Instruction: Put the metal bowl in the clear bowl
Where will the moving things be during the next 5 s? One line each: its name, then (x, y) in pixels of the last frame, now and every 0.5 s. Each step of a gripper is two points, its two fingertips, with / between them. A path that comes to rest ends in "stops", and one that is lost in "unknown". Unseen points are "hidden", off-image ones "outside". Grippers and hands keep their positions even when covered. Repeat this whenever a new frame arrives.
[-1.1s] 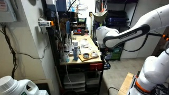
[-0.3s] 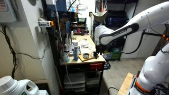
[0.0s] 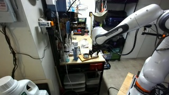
metal bowl: (86, 56) (86, 56) (86, 56) (86, 56) (86, 56) (86, 55) (86, 53) (90, 52) (95, 50) (96, 49) (94, 50)
gripper: (97, 55)/(91, 57) (93, 55)/(87, 55) (93, 56)/(87, 55) (92, 56)/(86, 55) (90, 57)/(88, 56) (89, 56)/(89, 56) (88, 54)/(88, 54) (94, 52)/(94, 52) (100, 49)/(100, 49) (99, 50)/(99, 50) (97, 50)/(97, 50)

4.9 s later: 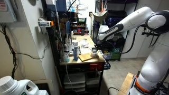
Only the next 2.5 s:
gripper: (97, 50)/(97, 50) (96, 51)/(95, 51) (97, 51)/(93, 51) (97, 48)/(91, 48) (102, 45)/(95, 44) (105, 43)/(98, 42)

